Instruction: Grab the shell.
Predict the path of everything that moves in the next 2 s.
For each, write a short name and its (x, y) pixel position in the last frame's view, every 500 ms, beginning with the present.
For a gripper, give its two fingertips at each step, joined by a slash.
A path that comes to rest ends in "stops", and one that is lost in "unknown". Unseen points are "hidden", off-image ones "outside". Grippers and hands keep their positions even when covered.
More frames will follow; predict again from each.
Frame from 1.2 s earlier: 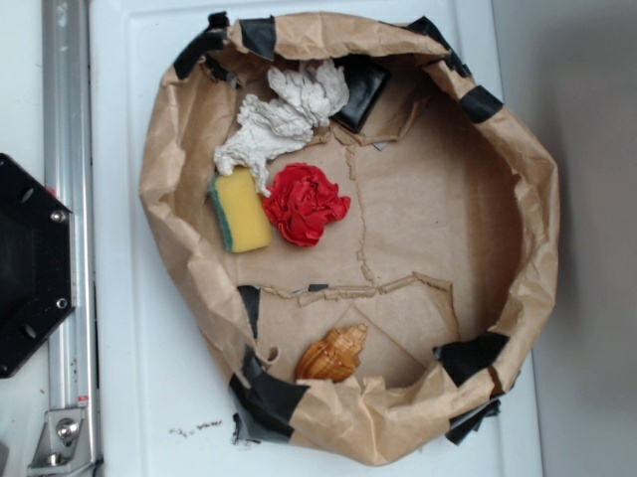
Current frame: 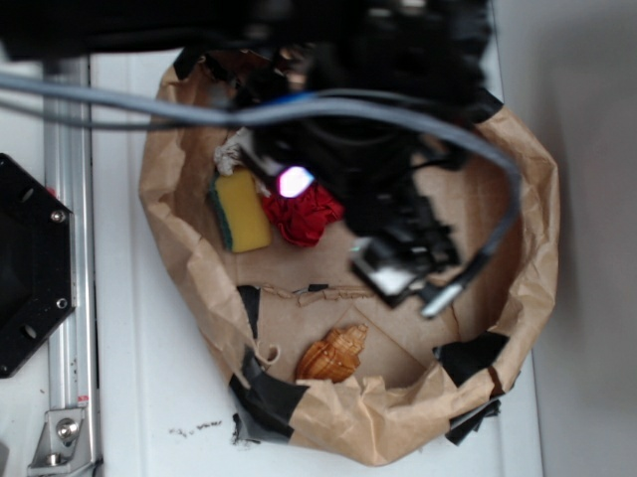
orange-brown spiral shell: (331, 357) hidden hidden hidden (328, 258)
black robot gripper: (277, 179)/(376, 272) (287, 251)/(370, 331) (297, 324)/(364, 390) (308, 334)/(356, 378) (305, 236)/(356, 284)

